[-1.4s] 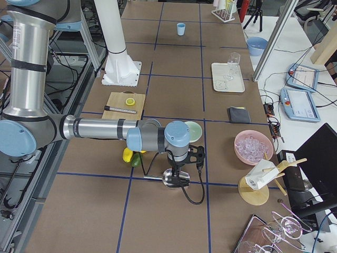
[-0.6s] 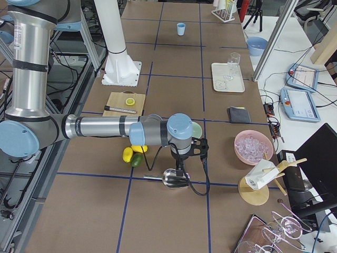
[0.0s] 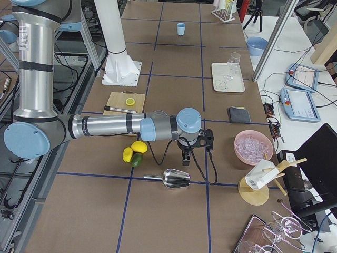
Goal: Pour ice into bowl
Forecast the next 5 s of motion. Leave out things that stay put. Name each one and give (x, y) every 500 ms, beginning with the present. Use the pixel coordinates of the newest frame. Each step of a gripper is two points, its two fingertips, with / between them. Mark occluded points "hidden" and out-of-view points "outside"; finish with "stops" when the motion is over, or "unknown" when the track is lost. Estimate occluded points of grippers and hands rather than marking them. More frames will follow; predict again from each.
pale green bowl: hidden hidden hidden (192, 132) (191, 129) (190, 121) (190, 108) (193, 87) (190, 76) (188, 66) (187, 59)
robot's left gripper: outside outside/(184, 3) (181, 0)/(180, 4) (180, 1)/(180, 5) (180, 3)/(179, 7) (178, 9)/(178, 13) (175, 15)/(175, 20) (172, 19)/(172, 24) (171, 22)/(172, 27) stops
robot's right gripper: (185, 143)/(185, 161) (189, 138)/(188, 154) (189, 131)/(188, 145) (191, 131)/(189, 144) (189, 136)/(188, 144) (186, 136)/(186, 137) (188, 117)/(188, 117) (188, 88)/(188, 89) (184, 76)/(183, 76) (183, 72)/(183, 72) (185, 65)/(185, 65)

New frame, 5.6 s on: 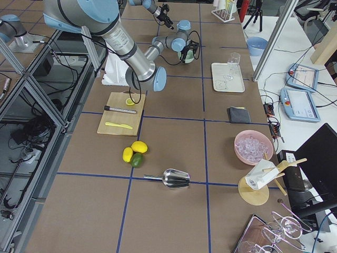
light blue cup: (181, 29) hidden hidden (181, 29) (181, 29) (181, 29) (181, 29) (182, 28) (183, 27) (185, 24) (187, 22)
robot's left gripper: (173, 24)/(173, 29) (173, 26)/(174, 31) (174, 28)/(174, 32) (176, 26)/(176, 31) (177, 26)/(178, 31) (179, 26)/(179, 31) (182, 27)/(183, 32) (183, 27)/(184, 32) (184, 28)/(185, 33) (186, 26)/(187, 30) (190, 20)/(190, 26)
robot's right gripper: (184, 62)/(183, 62) (184, 59)/(182, 64) (185, 54)/(182, 62) (186, 53)/(182, 61) (185, 55)/(181, 63) (182, 64)/(179, 73) (182, 68)/(179, 77) stops

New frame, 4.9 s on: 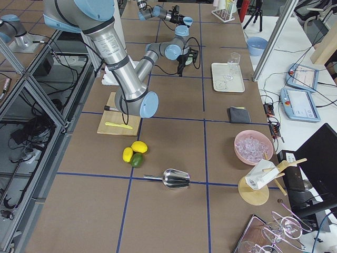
light blue cup: (187, 22) (188, 22) (190, 27) (192, 32) (189, 36) (188, 38) (186, 38) stops
robot's left gripper: (190, 21)/(190, 26) (192, 21)/(191, 26) (194, 25)/(193, 31) (196, 31)/(195, 38) (194, 36)/(192, 44) (192, 36)/(189, 44) (192, 35)/(189, 42) (191, 35)/(188, 41) stops
robot's right gripper: (183, 67)/(181, 76) (183, 66)/(180, 75) (184, 67)/(181, 77) (182, 73)/(180, 82) stops

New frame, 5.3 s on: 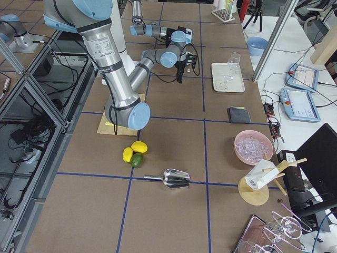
light blue cup: (186, 36) (186, 35) (185, 35) (182, 34) (179, 34) (177, 34) (177, 33) (181, 26) (183, 23) stops
robot's left gripper: (191, 34)/(189, 39) (191, 32)/(189, 39) (190, 31)/(189, 39) (189, 34)/(187, 42) (188, 35)/(186, 42) (187, 36)/(185, 42) (186, 35)/(185, 41) (187, 26)/(185, 31) (187, 21)/(186, 25) (187, 22)/(187, 26) (187, 25)/(187, 30)

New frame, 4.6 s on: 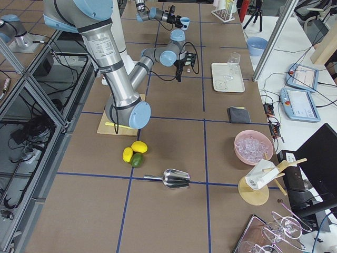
robot's left gripper: (187, 22)/(187, 27) (187, 26)/(187, 30) (187, 28)/(187, 31) (186, 28)/(186, 32) (186, 28)/(185, 33) (185, 28)/(185, 34) (185, 27)/(185, 33) (185, 26)/(184, 31) (184, 23)/(183, 28) (184, 21)/(182, 25) (188, 16)/(186, 22)
robot's right gripper: (182, 71)/(179, 81) (181, 71)/(179, 81) (181, 71)/(179, 80) (181, 71)/(179, 80) (181, 70)/(179, 80) (181, 70)/(178, 80) (181, 70)/(178, 79) (180, 69)/(177, 79) (178, 68)/(175, 78) (177, 67)/(175, 76) (181, 61)/(179, 69)

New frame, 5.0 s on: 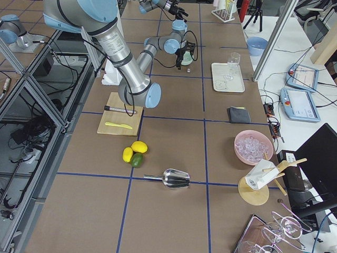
pale green bowl: (185, 59) (185, 59) (185, 59) (185, 59) (185, 58) (186, 54) (186, 49) (184, 55) (183, 73) (182, 95) (179, 124)
robot's left gripper: (188, 16)/(187, 22) (197, 10)/(195, 18) (204, 0)/(202, 10) outside/(200, 8) (202, 0)/(199, 8) (200, 1)/(197, 7) (197, 2)/(195, 8) outside/(198, 0) outside stops
robot's right gripper: (182, 61)/(179, 69) (187, 57)/(185, 65) (189, 55)/(186, 64) (186, 58)/(184, 66) (184, 62)/(184, 65) (185, 60)/(185, 60) (185, 55)/(185, 55) (183, 62)/(183, 62) (183, 78)/(183, 79) (183, 104)/(183, 104) (179, 134)/(179, 135)

